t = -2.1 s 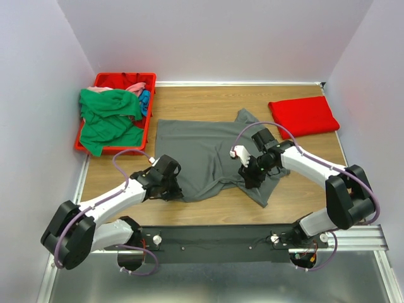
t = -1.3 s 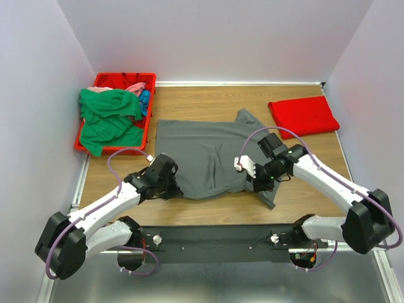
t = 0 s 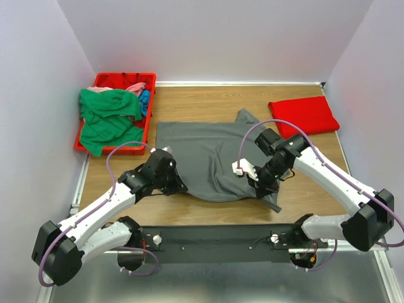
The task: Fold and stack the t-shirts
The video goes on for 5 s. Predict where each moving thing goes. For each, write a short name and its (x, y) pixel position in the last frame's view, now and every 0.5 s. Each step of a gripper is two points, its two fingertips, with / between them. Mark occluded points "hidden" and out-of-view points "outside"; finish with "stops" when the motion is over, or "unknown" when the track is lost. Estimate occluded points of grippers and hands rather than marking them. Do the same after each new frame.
gray t-shirt: (218, 159) (218, 160) (219, 163) (219, 163) (219, 163) (218, 165) (217, 170) (217, 177) stops
robot's left gripper: (187, 189)/(187, 189) (188, 190)/(188, 190) (187, 194)/(187, 194) (191, 190)/(191, 190) (190, 188)/(190, 188) (185, 198)/(185, 198) (185, 206)/(185, 206) (183, 205)/(189, 204) (187, 153)/(198, 157) (164, 125)/(182, 131) (162, 129)/(179, 135)
robot's right gripper: (257, 198)/(257, 198) (258, 199)/(258, 199) (260, 204)/(260, 204) (257, 193)/(257, 193) (256, 184)/(256, 184) (256, 194)/(256, 194) (256, 201)/(256, 201) (258, 206)/(255, 193) (258, 167)/(261, 156) (256, 126)/(263, 121) (249, 121)/(255, 120)

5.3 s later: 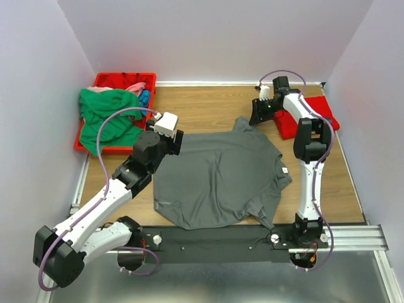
robot's left gripper: (163, 128)/(179, 135) (163, 128)/(179, 134) (163, 128)/(179, 134) (163, 128)/(179, 134) (163, 128)/(179, 134) (164, 128)/(180, 135) (165, 129)/(181, 135) (198, 133)/(209, 140) (236, 148)/(244, 152) (234, 150)/(241, 152) (235, 156)/(237, 157)
robot's right gripper: (249, 124)/(254, 123) (251, 120)/(251, 120) (230, 169)/(232, 165) (236, 149)/(239, 145) (238, 149)/(242, 144) (247, 150)/(250, 145) (249, 151)/(249, 151) (252, 151)/(252, 151) stops

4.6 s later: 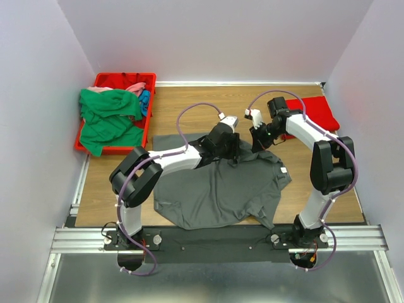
robot's left gripper: (232, 151)/(240, 152) (235, 156)/(237, 156) (233, 158)/(233, 158) (230, 156)/(230, 156) (226, 153)/(228, 153) (190, 128)/(201, 130) (151, 137)/(167, 137) (150, 142)/(166, 142) (150, 142)/(166, 142) (161, 143)/(176, 143) (163, 137)/(175, 135)
robot's right gripper: (253, 151)/(253, 151) (252, 151)/(252, 151) (256, 151)/(256, 151) (257, 154)/(257, 154) (257, 156)/(260, 148) (234, 181)/(231, 172) (227, 172)/(226, 161) (228, 172)/(227, 164) (228, 172)/(228, 168) (233, 159)/(233, 159) (253, 137)/(253, 137)

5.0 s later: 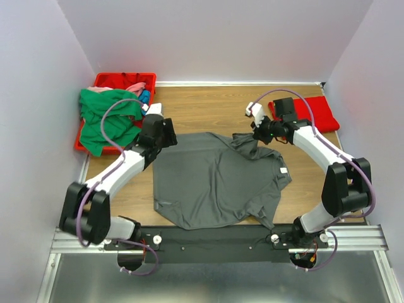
gray t-shirt: (217, 179) (217, 179) (219, 178) (221, 177) (223, 176) (223, 175) (223, 175) (223, 175) (224, 165) (223, 121) (225, 112)
robot's left gripper: (163, 137)/(175, 135) (157, 135)/(167, 135) (154, 134)/(164, 135) (162, 126)/(171, 127) (161, 128)/(171, 129) (164, 130)/(172, 131) (164, 133)/(170, 134) (168, 134)/(168, 134) (168, 121)/(168, 121) (147, 79)/(147, 79) (82, 81)/(82, 81)
robot's right gripper: (253, 137)/(253, 137) (259, 134)/(259, 134) (274, 127)/(274, 127) (276, 120)/(276, 120) (279, 117)/(279, 117) (279, 118)/(279, 118) (279, 118)/(279, 118) (278, 119)/(278, 119) (278, 117)/(278, 117) (307, 59)/(307, 59) (393, 42)/(393, 42)

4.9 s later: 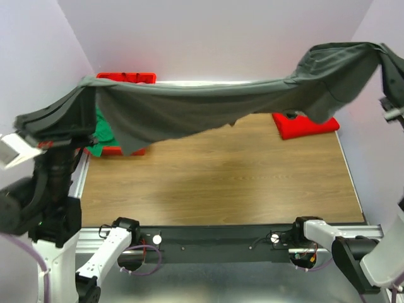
gray t-shirt: (221, 101) (243, 155) (223, 170) (221, 165) (220, 159) (218, 156) (218, 157) (218, 158) stops
robot's left gripper: (91, 77)/(91, 77) (123, 82)/(123, 82) (169, 115)/(169, 115) (167, 104)/(167, 104) (168, 98)/(168, 98) (169, 103)/(169, 103) (169, 108)/(169, 108) (169, 108)/(169, 108) (167, 105)/(167, 105) stops
robot's right gripper: (378, 41)/(378, 41) (351, 34)/(351, 34) (264, 95)/(264, 95) (256, 95)/(256, 95) (259, 97)/(259, 97) (259, 110)/(259, 110) (260, 117)/(260, 117) (260, 122)/(260, 122) (261, 126)/(261, 126) (261, 130)/(261, 130) (263, 133)/(263, 133)

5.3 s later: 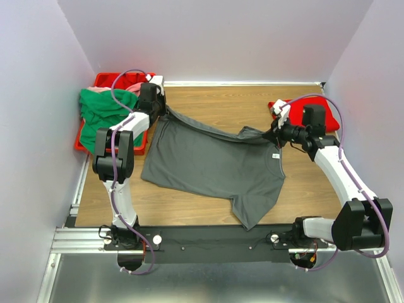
robot's left gripper: (164, 107)/(164, 107) (164, 108)/(164, 108) (162, 111)/(162, 111) (154, 94)/(160, 94) (140, 96)/(149, 97) (131, 118)/(142, 119) (129, 125)/(140, 126) stops
robot's right gripper: (263, 135)/(263, 135) (263, 140)/(263, 140) (263, 144)/(263, 144) (263, 150)/(263, 150) (263, 156)/(263, 156) (254, 179)/(256, 171) (243, 164)/(245, 157) (240, 162)/(241, 162) (228, 165)/(228, 165) (255, 148)/(259, 144) (285, 149)/(288, 148)

